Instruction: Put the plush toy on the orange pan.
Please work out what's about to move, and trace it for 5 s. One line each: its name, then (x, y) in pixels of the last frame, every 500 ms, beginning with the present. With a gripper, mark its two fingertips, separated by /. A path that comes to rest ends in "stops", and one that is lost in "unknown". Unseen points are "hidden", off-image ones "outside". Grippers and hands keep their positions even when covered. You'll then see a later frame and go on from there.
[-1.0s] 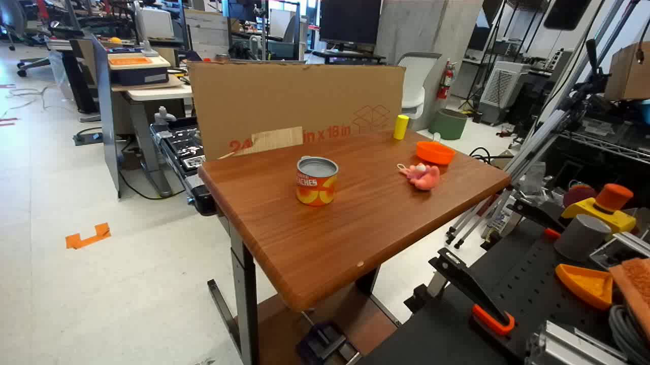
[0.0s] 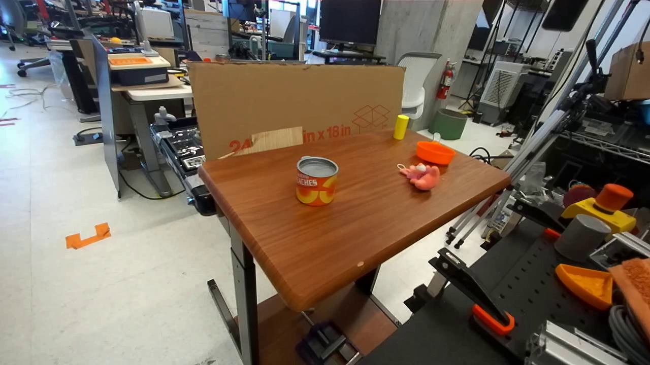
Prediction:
pink plush toy: (422, 176) (422, 176) (422, 176) (422, 176) (422, 176) (422, 176) (419, 174) (417, 171) (423, 158) (436, 136) (450, 114)
gripper: (558, 26)/outside (511, 54)/(465, 39) (469, 94)/(427, 89) (471, 123)/(431, 127) (454, 142)/(414, 148) (447, 166)/(406, 176) (436, 178)/(405, 188) (423, 177)/(411, 180) (419, 161)/(409, 163) (430, 124)/(420, 125) (457, 114)/(448, 114)

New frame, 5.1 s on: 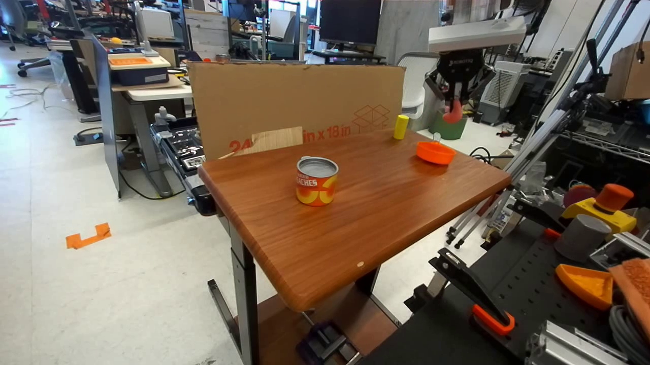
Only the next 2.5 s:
pink plush toy: (452, 111) (444, 120) (437, 129) (438, 139) (436, 146) (436, 146)
gripper: (459, 115)/(450, 115) (463, 133)/(453, 134) (443, 133)/(434, 133) (445, 142)/(436, 143) (445, 135)/(419, 138) (460, 120)/(417, 123)

